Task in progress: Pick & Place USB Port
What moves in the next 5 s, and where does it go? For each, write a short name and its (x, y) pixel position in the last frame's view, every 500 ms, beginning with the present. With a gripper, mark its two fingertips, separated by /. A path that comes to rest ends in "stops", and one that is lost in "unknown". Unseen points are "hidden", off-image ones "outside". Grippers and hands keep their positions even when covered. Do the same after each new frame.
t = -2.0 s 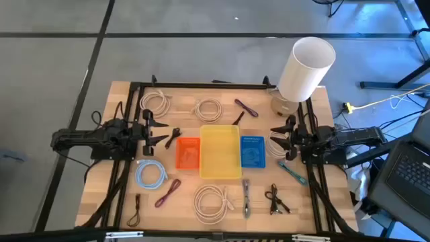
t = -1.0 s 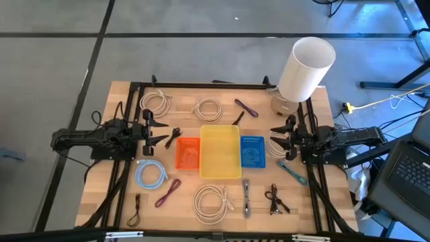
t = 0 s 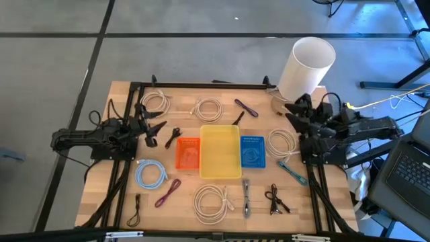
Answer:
white coiled cable: (155, 104) (155, 104) (155, 104) (155, 104) (155, 104) (155, 104) (155, 104) (152, 104) (176, 104) (208, 118) (221, 130)
robot's left gripper: (164, 113)/(167, 121) (143, 92)/(144, 95) (156, 101)/(160, 106) (162, 113)/(167, 118) (156, 107)/(160, 113) (158, 108)/(161, 114) (160, 114)/(161, 115) (152, 115)/(152, 115) (177, 111)/(178, 111) (204, 133)/(204, 134) (214, 141)/(214, 141)
robot's right gripper: (284, 113)/(283, 104) (255, 95)/(257, 87) (249, 99)/(254, 93) (267, 99)/(272, 93) (264, 99)/(269, 92) (256, 100)/(262, 94) stops

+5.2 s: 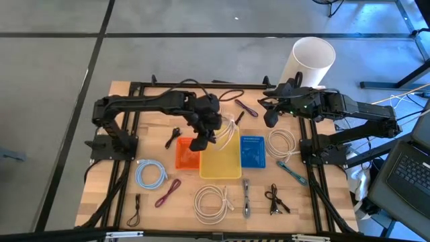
white coiled cable: (224, 132) (222, 138) (219, 142) (216, 146) stops
robot's left gripper: (215, 142)/(215, 142) (214, 145)/(214, 145) (215, 149)/(215, 150) (213, 157)/(213, 157) (214, 157)/(214, 160) (211, 147)/(210, 153) (202, 135)/(202, 142) (173, 92)/(179, 100) (140, 102)/(148, 106) (163, 127)/(169, 130) (166, 137)/(172, 141)
robot's right gripper: (258, 101)/(263, 93) (258, 101)/(263, 93) (258, 101)/(263, 93) (258, 101)/(263, 93) (258, 101)/(263, 94) (258, 101)/(263, 94) (260, 103)/(265, 95) (261, 104)/(266, 96) (268, 108)/(274, 103) (267, 110)/(273, 105) (267, 112)/(273, 106)

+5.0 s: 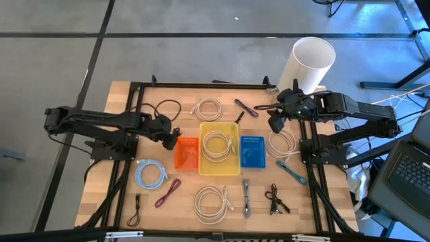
black bundled cable: (173, 137) (173, 137) (172, 137) (167, 136) (168, 128) (184, 115) (190, 137) (190, 145) (187, 151) (186, 152) (185, 154)
robot's left gripper: (166, 137)/(172, 141) (168, 137)/(174, 142) (171, 139)/(176, 143) (164, 140)/(164, 141) (167, 129)/(168, 129) (187, 117)/(188, 117) (194, 139)/(194, 139) (193, 151)/(193, 150) (186, 154)/(186, 154) stops

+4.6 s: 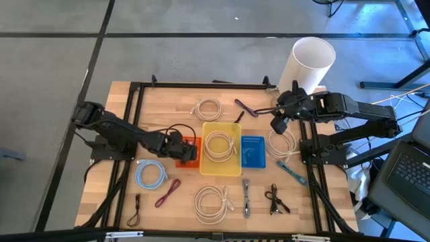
robot's left gripper: (185, 153)/(186, 153) (186, 156)/(187, 156) (186, 157)/(191, 158) (189, 156)/(195, 157) (198, 131)/(203, 134) (193, 91)/(197, 96) (167, 73)/(172, 78) stops
robot's right gripper: (271, 112)/(276, 105) (271, 111)/(276, 105) (271, 111)/(276, 105) (271, 111)/(276, 105) (271, 112)/(276, 105) (260, 114)/(265, 108) (246, 112)/(250, 106) (247, 108)/(252, 103) (247, 107)/(252, 102) (248, 112)/(252, 107) (248, 111)/(250, 109)

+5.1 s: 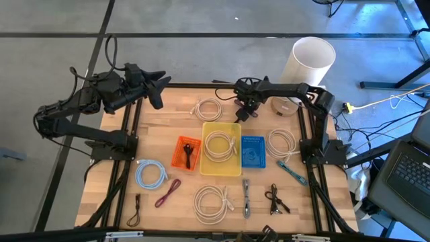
purple bundled cable: (246, 108) (249, 106) (250, 117) (251, 128) (248, 139) (246, 147) (246, 151) stops
robot's right gripper: (248, 111)/(249, 110) (252, 107)/(252, 107) (256, 113)/(256, 113) (255, 138)/(255, 138) (250, 147)/(250, 147) (248, 153)/(248, 153) (247, 155)/(247, 155) (245, 156)/(249, 156) (254, 148)/(261, 147) (281, 160)/(286, 155) (287, 162)/(290, 156)

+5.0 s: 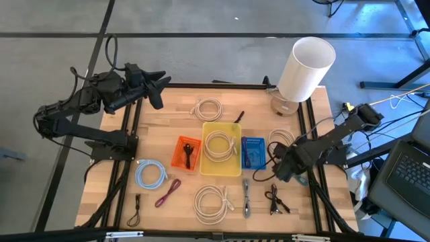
white coiled cable: (282, 145) (282, 145) (282, 145) (282, 145) hidden hidden (224, 132) (220, 135) (218, 138) stops
robot's right gripper: (287, 162)/(290, 156) (278, 158)/(281, 152) (275, 154)/(278, 149) (278, 149)/(278, 149) (272, 142)/(272, 141) (242, 124)/(243, 123) (223, 139)/(223, 138) (217, 149)/(217, 148) (214, 148)/(214, 148) (212, 146)/(214, 140) (223, 140)/(227, 132)

